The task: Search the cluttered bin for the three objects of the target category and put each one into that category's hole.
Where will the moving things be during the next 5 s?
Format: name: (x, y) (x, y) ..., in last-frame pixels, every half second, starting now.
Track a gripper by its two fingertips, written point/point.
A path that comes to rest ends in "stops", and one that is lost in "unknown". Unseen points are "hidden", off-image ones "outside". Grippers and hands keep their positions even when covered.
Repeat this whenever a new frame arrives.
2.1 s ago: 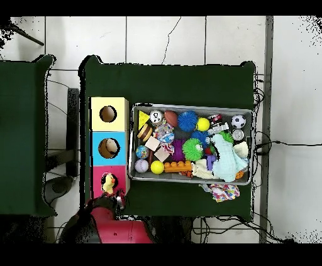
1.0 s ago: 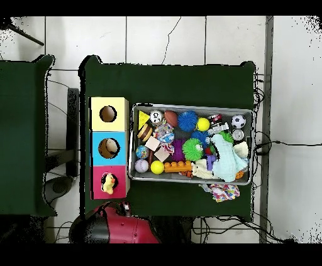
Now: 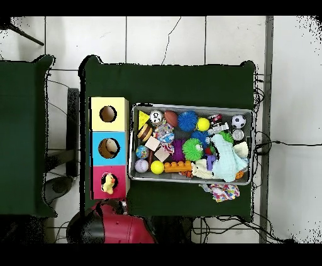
gripper: (123, 199)/(123, 199) (117, 199)/(117, 199) (117, 197)/(117, 197) (118, 194)/(118, 194) (113, 191)/(113, 191) (110, 189)/(110, 189) (122, 187)/(122, 187) (125, 185)/(125, 185) (125, 186)/(125, 186) (129, 196)/(129, 196) (129, 197)/(129, 197)

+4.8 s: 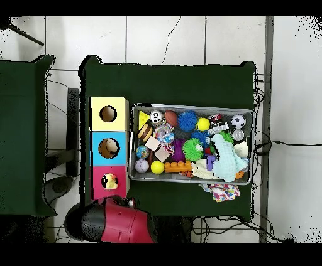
gripper: (130, 200)/(130, 200) (129, 193)/(129, 193) (128, 187)/(128, 187) (124, 180)/(124, 180) (121, 177)/(121, 177) (120, 174)/(120, 174) (116, 168)/(116, 168) (113, 168)/(113, 168) (114, 167)/(114, 167) (114, 168)/(114, 168) (113, 174)/(113, 174)

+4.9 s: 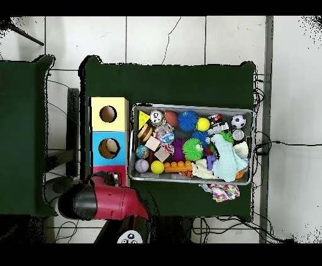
gripper: (114, 170)/(114, 170) (109, 177)/(109, 177) (105, 179)/(105, 179) (113, 178)/(113, 178) (124, 174)/(124, 174) (122, 175)/(122, 175) (121, 174)/(121, 174) (158, 161)/(166, 162) (185, 155)/(196, 158) (180, 153)/(192, 154) (176, 149)/(188, 149)

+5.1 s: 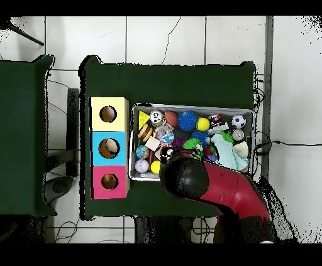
gripper: (175, 148)/(186, 149) (164, 153)/(175, 152) (164, 159)/(174, 157) (173, 164)/(183, 162) (174, 171)/(183, 168) (174, 175)/(183, 172) (187, 178)/(196, 176) (199, 180)/(209, 178) (196, 177)/(206, 175) (185, 177)/(195, 173) (188, 182)/(197, 179)

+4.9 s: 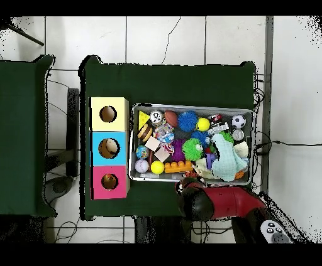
gripper: (186, 181)/(195, 178) (196, 184)/(206, 181) (188, 185)/(197, 182) (180, 185)/(189, 181) (181, 185)/(190, 181) (186, 185)/(194, 181) (194, 186)/(204, 183) (197, 186)/(206, 184) (194, 185)/(203, 183) stops

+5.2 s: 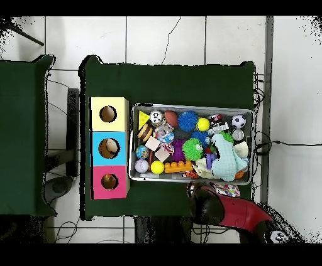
gripper: (196, 184)/(206, 183) (202, 180)/(213, 180) (202, 180)/(212, 179) (199, 180)/(209, 180) (199, 180)/(208, 179) (196, 180)/(205, 179) (186, 176)/(195, 175) (187, 176)/(196, 175) (189, 175)/(198, 174) (196, 175)/(196, 175) (197, 175)/(197, 175)

